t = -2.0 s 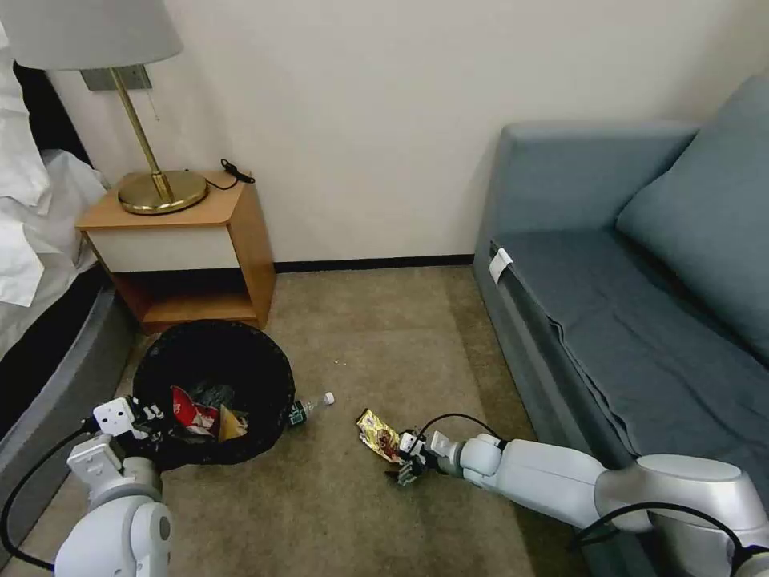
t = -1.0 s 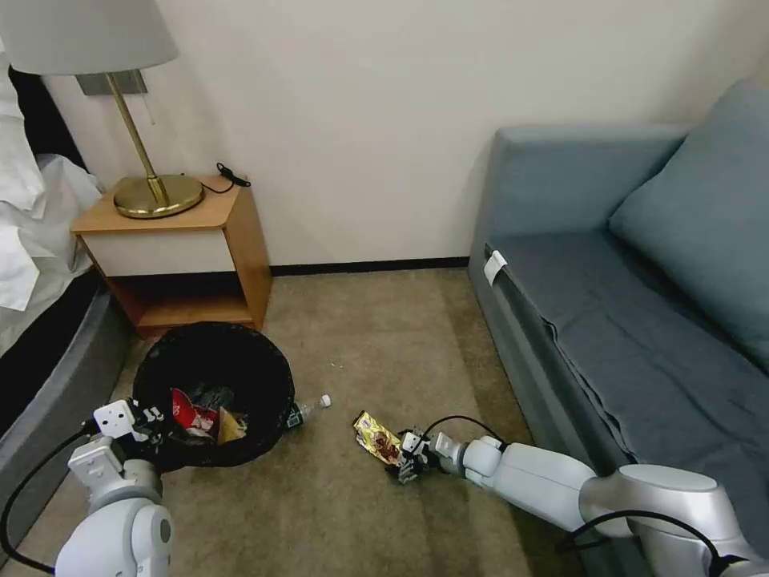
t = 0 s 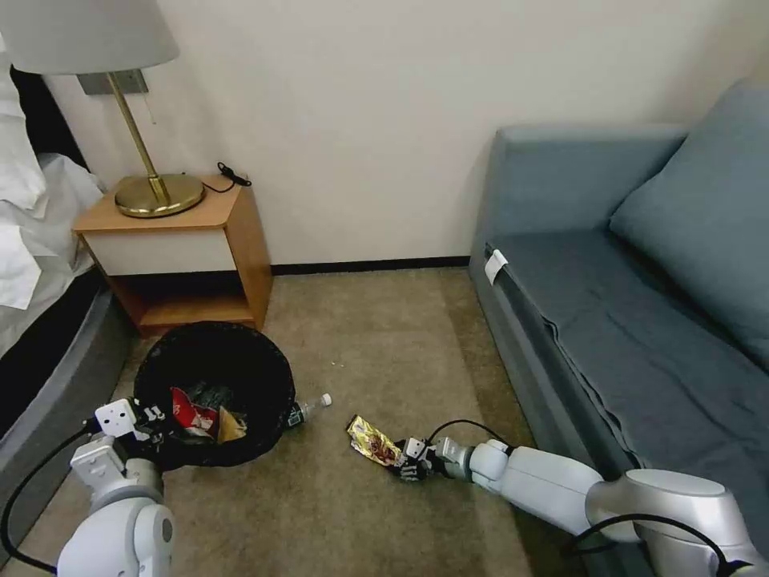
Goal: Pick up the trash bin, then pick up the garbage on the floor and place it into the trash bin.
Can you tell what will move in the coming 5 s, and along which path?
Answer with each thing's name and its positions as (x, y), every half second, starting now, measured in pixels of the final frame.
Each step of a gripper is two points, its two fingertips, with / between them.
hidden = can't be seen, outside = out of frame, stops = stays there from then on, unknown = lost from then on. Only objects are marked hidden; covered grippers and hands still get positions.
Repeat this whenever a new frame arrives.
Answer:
trash bin with black liner: (214, 395) (215, 395) (217, 393) (216, 394) (227, 401) (228, 400) (229, 399) (231, 398) (229, 400) (222, 401) (217, 401)
gold snack wrapper: (376, 444) (390, 435) (402, 428) (400, 404) (379, 333) (325, 348) (271, 363) (217, 377) (220, 411) (215, 418) (210, 418)
robot's left gripper: (147, 399)/(148, 399) (148, 399)/(149, 399) (149, 397)/(150, 397) (150, 400)/(151, 399) (163, 405)/(164, 404) (167, 407)/(168, 406) (170, 401)/(171, 401) (168, 400)/(169, 399) (166, 403)/(167, 403) (153, 404)/(154, 404) (150, 404)/(151, 403)
robot's right gripper: (410, 454)/(403, 475) (408, 459)/(405, 468) (425, 445)/(425, 445) (421, 420)/(421, 420) (393, 354)/(393, 354) (335, 308)/(335, 308) (240, 403)/(238, 405) (253, 388)/(227, 413) (276, 333)/(232, 369) (421, 226)/(370, 252) (492, 287)/(434, 299)

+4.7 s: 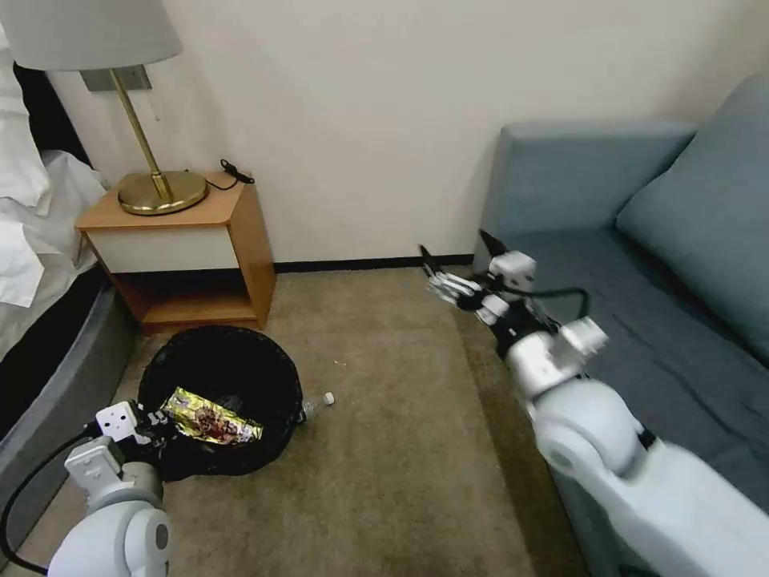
clear plastic bottle with green label: (302, 411) (300, 421) (296, 447) (290, 478) (288, 484) (288, 484) (289, 485) (292, 489) (289, 490) (299, 449) (365, 340)
robot's left gripper: (152, 405)/(154, 405) (146, 404)/(147, 403) (146, 404)/(147, 403) (143, 403)/(144, 403) (138, 404)/(139, 403) (136, 406)/(137, 406) (135, 408)/(136, 407) (134, 408)/(136, 407) (135, 408)/(136, 407) (133, 408)/(134, 408) (150, 414)/(151, 413)
robot's right gripper: (481, 235)/(423, 250) (477, 315)/(421, 328) (469, 315)/(414, 329) (391, 287)/(348, 316) (319, 375)/(306, 419) (305, 448)/(307, 494) (294, 464)/(296, 511) (311, 473)/(312, 518) (305, 484)/(305, 508) (302, 455)/(301, 466) (386, 331)/(382, 340)

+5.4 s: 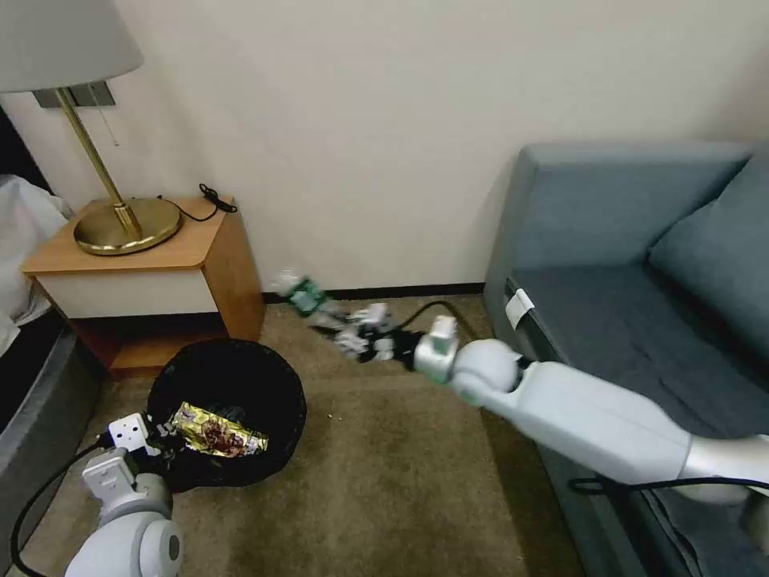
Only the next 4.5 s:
trash bin with black liner: (225, 414) (222, 411) (222, 410) (232, 431) (240, 456) stops
gold snack wrapper: (219, 433) (214, 430) (213, 430) (232, 451) (243, 475) (240, 475) stops
clear plastic bottle with green label: (315, 307) (199, 383) (217, 415) (237, 443) (247, 471) stops
robot's left gripper: (159, 417)/(161, 417) (157, 415)/(158, 414) (157, 414)/(159, 414) (174, 436)/(175, 435) (185, 476)/(186, 475) (183, 484)/(198, 470) (175, 401)/(224, 394) (171, 379)/(234, 379) stops
robot's right gripper: (315, 320)/(308, 330) (220, 399)/(211, 411) (235, 391)/(207, 428) (278, 336)/(242, 383) (309, 308)/(270, 354) (343, 312)/(303, 353) (412, 257)/(365, 286) (541, 253)/(476, 269) (582, 295)/(510, 290) (571, 309)/(502, 303)

